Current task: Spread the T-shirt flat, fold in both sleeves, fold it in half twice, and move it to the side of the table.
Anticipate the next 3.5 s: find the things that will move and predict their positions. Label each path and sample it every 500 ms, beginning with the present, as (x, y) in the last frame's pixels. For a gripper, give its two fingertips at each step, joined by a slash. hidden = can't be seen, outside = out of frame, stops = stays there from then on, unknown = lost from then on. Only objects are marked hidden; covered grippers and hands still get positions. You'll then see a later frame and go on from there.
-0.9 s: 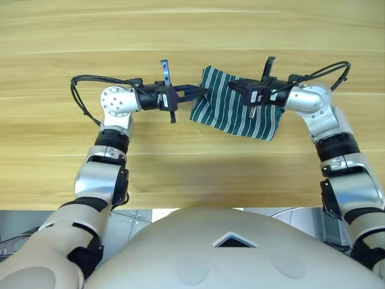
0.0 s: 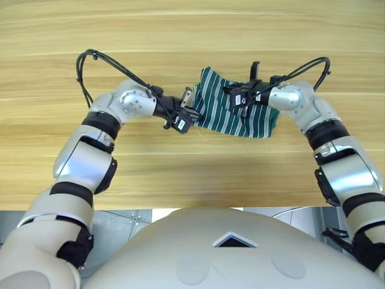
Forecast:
green striped T-shirt: (235, 106) (240, 100) (242, 98) (258, 101) (297, 105) (335, 109) (358, 112) (358, 112)
left gripper: (202, 116)/(201, 119) (192, 123)/(191, 125) (188, 113)/(187, 115) (180, 91)/(180, 93) (163, 70)/(162, 71) (146, 48)/(144, 48) (133, 40)/(131, 39) (128, 52)/(126, 52)
right gripper: (224, 90)/(224, 87) (238, 82)/(239, 80) (251, 57)/(252, 54) (257, 34)/(259, 31) outside outside outside (257, 51)/(259, 51)

